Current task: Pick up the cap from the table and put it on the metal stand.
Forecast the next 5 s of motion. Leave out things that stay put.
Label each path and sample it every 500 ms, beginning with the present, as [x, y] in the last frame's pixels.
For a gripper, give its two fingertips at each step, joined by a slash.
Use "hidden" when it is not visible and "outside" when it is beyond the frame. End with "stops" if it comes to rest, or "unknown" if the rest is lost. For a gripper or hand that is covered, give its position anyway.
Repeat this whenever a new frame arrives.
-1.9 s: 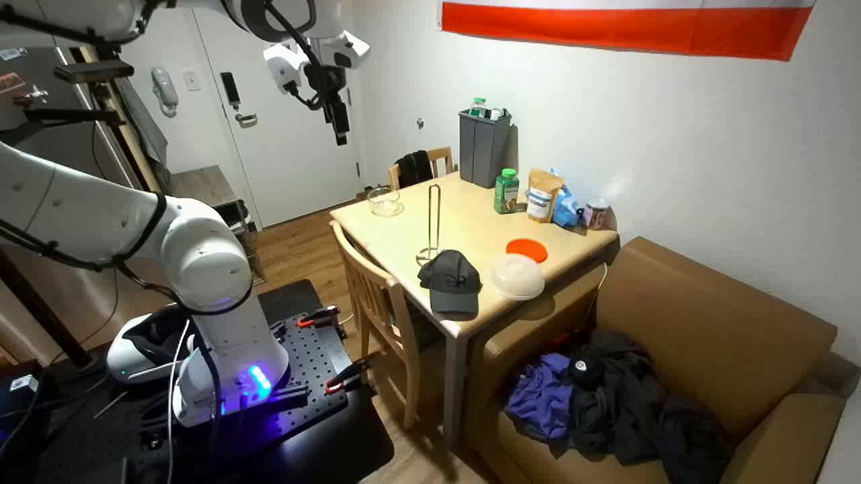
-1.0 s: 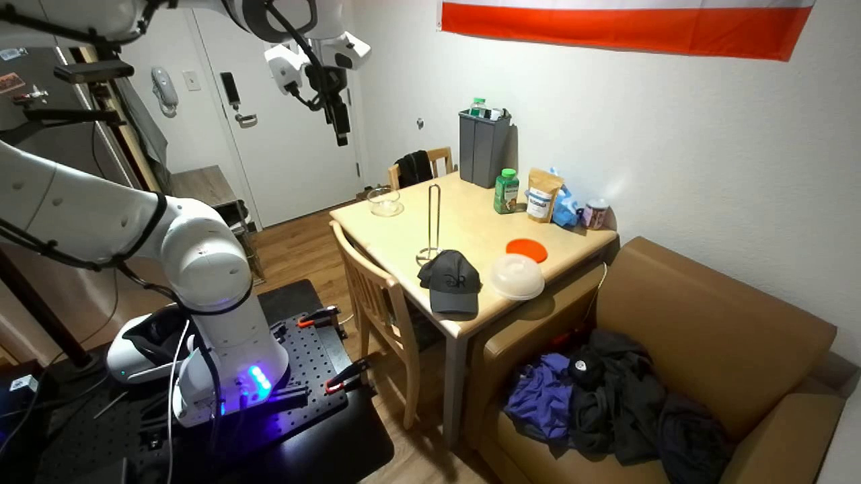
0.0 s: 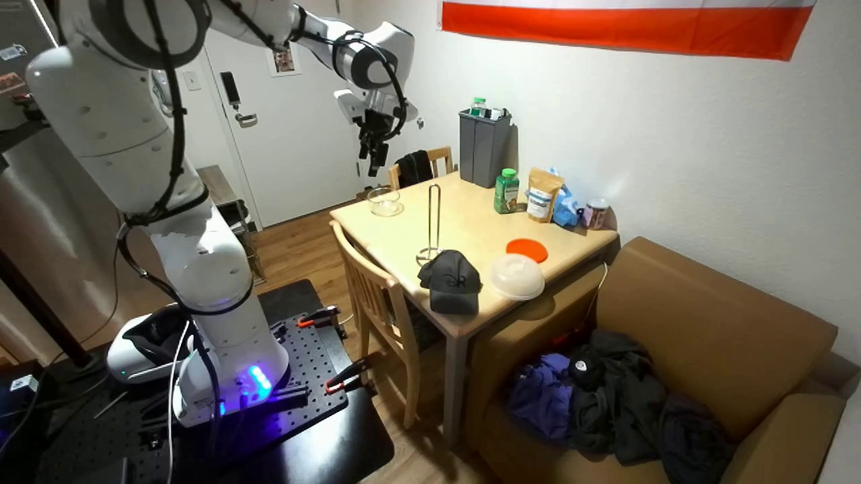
gripper: [372, 176]/[363, 159] [380, 184]/[371, 168] [383, 202]/[375, 186] [384, 238]/[377, 224] [399, 250]/[394, 235] [400, 248]/[394, 234] [404, 267]/[400, 253] [415, 270]/[411, 257] [425, 272]/[423, 260] [429, 273]/[427, 263] [430, 276]/[429, 273]

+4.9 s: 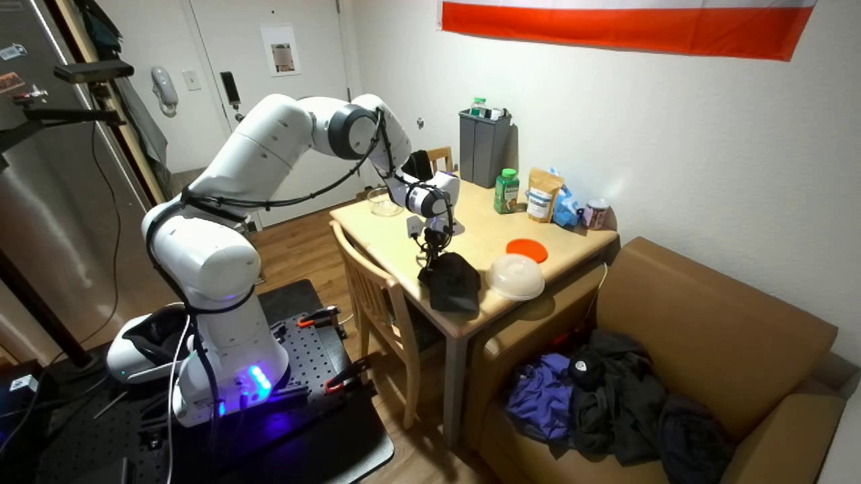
black baseball cap: [452, 282] [455, 281] [445, 266] [432, 241] [426, 211] [424, 190] [426, 180] [435, 183] [437, 192] [435, 198] [433, 202]
gripper: [429, 276]/[428, 272] [433, 271]/[433, 271] [424, 249]/[424, 248] [411, 223]/[411, 222] [403, 189]/[403, 189] [401, 168]/[401, 168] [405, 163]/[404, 162] [414, 167]/[414, 167] [419, 176]/[419, 176] [419, 186]/[419, 186] [418, 189]/[418, 189]

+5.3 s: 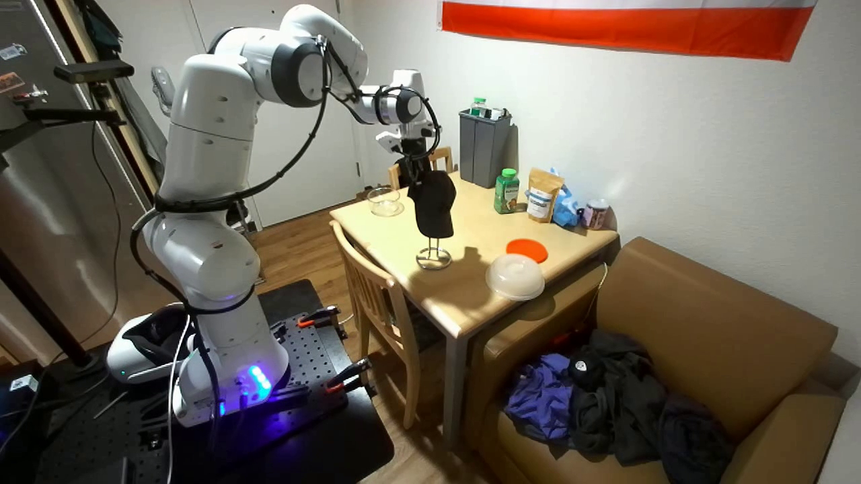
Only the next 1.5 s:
gripper: [418, 191]/[418, 190] [420, 193]/[416, 188] [422, 183]/[412, 174] [408, 179]/[399, 171]

